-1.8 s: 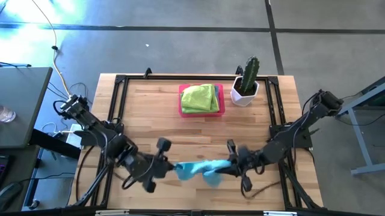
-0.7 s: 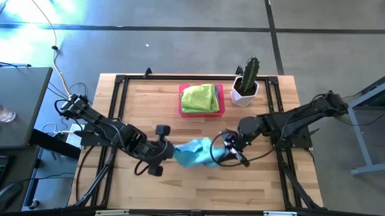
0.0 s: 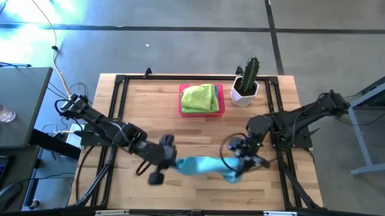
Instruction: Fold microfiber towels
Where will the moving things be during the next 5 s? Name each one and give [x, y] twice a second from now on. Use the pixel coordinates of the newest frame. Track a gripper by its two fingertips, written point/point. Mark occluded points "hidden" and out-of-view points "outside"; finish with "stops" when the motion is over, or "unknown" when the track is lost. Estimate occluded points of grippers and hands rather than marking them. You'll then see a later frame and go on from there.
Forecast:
blue microfiber towel: [209, 167] [210, 155] [212, 142] [218, 145] [222, 154] [223, 149] [220, 140] [211, 139] [202, 138] [198, 139] [200, 145]
robot's left gripper: [179, 162]/[179, 162] [190, 164]/[190, 164] [185, 159]/[185, 159] [188, 150]/[188, 150] [190, 137]/[190, 137] [185, 132]/[185, 132] [181, 134]/[181, 134] [175, 122]/[175, 122] [171, 130]/[171, 130] [163, 109]/[163, 109] [168, 150]/[168, 150]
robot's right gripper: [233, 175]/[233, 175] [240, 168]/[240, 168] [246, 147]/[246, 147] [255, 158]/[255, 158] [252, 149]/[252, 149] [256, 149]/[256, 149] [252, 137]/[252, 137] [249, 137]/[249, 137] [245, 143]/[245, 143] [236, 118]/[236, 118] [233, 146]/[233, 146]

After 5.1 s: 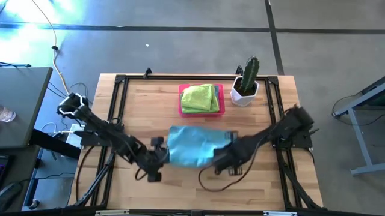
blue microfiber towel: [200, 146] [198, 158] [199, 155] [201, 152] stops
robot's left gripper: [169, 159]/[169, 159] [164, 177]/[164, 177] [170, 160]/[170, 160] [170, 141]/[170, 141] [170, 139]/[170, 139] [170, 136]/[170, 136] [169, 131]/[170, 134] [171, 146]/[169, 150] [169, 148]/[168, 151] [166, 150]/[165, 152] [165, 150]/[165, 153]
robot's right gripper: [230, 152]/[230, 152] [225, 180]/[225, 180] [229, 173]/[229, 173] [231, 156]/[231, 156] [228, 149]/[228, 149] [230, 148]/[230, 145] [237, 147]/[239, 140] [239, 156]/[244, 151] [233, 156]/[239, 151] [223, 162]/[228, 158] [231, 165]/[235, 161]

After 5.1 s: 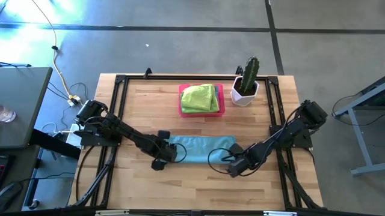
blue microfiber towel: [202, 149] [201, 150] [197, 151] [197, 151] [197, 151] [197, 151] [201, 150] [207, 149] [210, 149] [206, 149] [198, 148]
robot's left gripper: [165, 150]/[164, 153] [163, 152]/[163, 154] [162, 157]/[161, 160] [161, 158]/[161, 160] [162, 158]/[162, 160] [162, 158]/[162, 160] [162, 158]/[162, 160] [162, 156]/[162, 159] [151, 156]/[151, 158] [146, 153]/[145, 156] [147, 152]/[147, 155]
robot's right gripper: [233, 164]/[238, 160] [233, 157]/[238, 154] [226, 152]/[230, 150] [227, 148]/[232, 145] [225, 142]/[231, 140] [225, 142]/[229, 140] [225, 141]/[225, 141] [230, 143]/[230, 143] [241, 142]/[241, 142] [218, 143]/[218, 143] [195, 137]/[195, 137]

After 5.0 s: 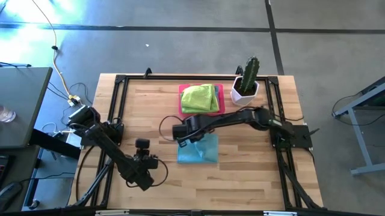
blue microfiber towel: [198, 148] [194, 150] [192, 150] [191, 150] [191, 150] [191, 150] [191, 150] [191, 150] [190, 150] [189, 156] [189, 159]
robot's left gripper: [147, 152]/[147, 155] [145, 156]/[145, 159] [144, 157]/[144, 159] [144, 157]/[144, 159] [144, 157]/[144, 159] [144, 157]/[144, 160] [162, 155]/[161, 158] [171, 152]/[172, 152] [180, 154]/[180, 154] [177, 165]/[177, 165] [180, 168]/[180, 168]
robot's right gripper: [195, 137]/[195, 137] [184, 143]/[184, 143] [180, 146]/[181, 146] [181, 153]/[185, 148] [192, 145]/[196, 140] [183, 161]/[185, 155] [200, 150]/[202, 144] [207, 147]/[209, 141] [212, 146]/[216, 141] [195, 153]/[198, 147] [196, 150]/[200, 145]

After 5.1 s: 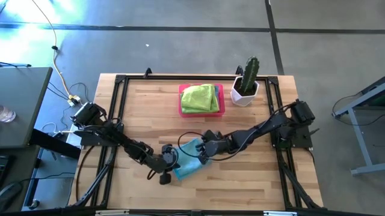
blue microfiber towel: [189, 159] [189, 159] [189, 159] [189, 158] [191, 140] [193, 118] [194, 97] [197, 97] stops
robot's left gripper: [180, 168]/[180, 168] [179, 168]/[179, 168] [180, 168]/[180, 168] [181, 166]/[181, 166] [177, 170]/[177, 170] [169, 159]/[169, 159] [168, 159]/[168, 159] [168, 159]/[168, 159] [168, 159]/[168, 159] [162, 154]/[162, 154] [166, 137]/[166, 137]
robot's right gripper: [197, 150]/[201, 145] [203, 151]/[207, 147] [201, 154]/[205, 149] [200, 154]/[201, 154] [193, 142]/[193, 142] [182, 97]/[182, 97] [206, 94]/[206, 94] [213, 93]/[213, 93] [206, 101]/[211, 97] [214, 102]/[219, 95] [195, 107]/[199, 101]

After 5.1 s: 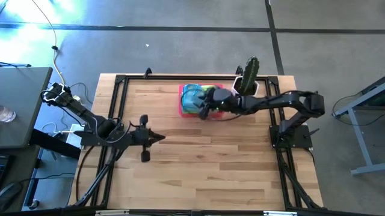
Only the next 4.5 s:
robot's left gripper: [166, 138]/[166, 138] [166, 137]/[166, 137] [165, 137]/[165, 137] [160, 133]/[160, 133] [150, 129]/[150, 129] [140, 124]/[140, 124] stops
robot's right gripper: [194, 103]/[198, 98] [197, 98]/[200, 96] [196, 92]/[200, 89] [207, 99]/[211, 95] [210, 101]/[214, 96] [213, 120]/[217, 115] [225, 130]/[227, 125] [234, 130]/[234, 125] [233, 136]/[233, 130] [234, 141]/[233, 136]

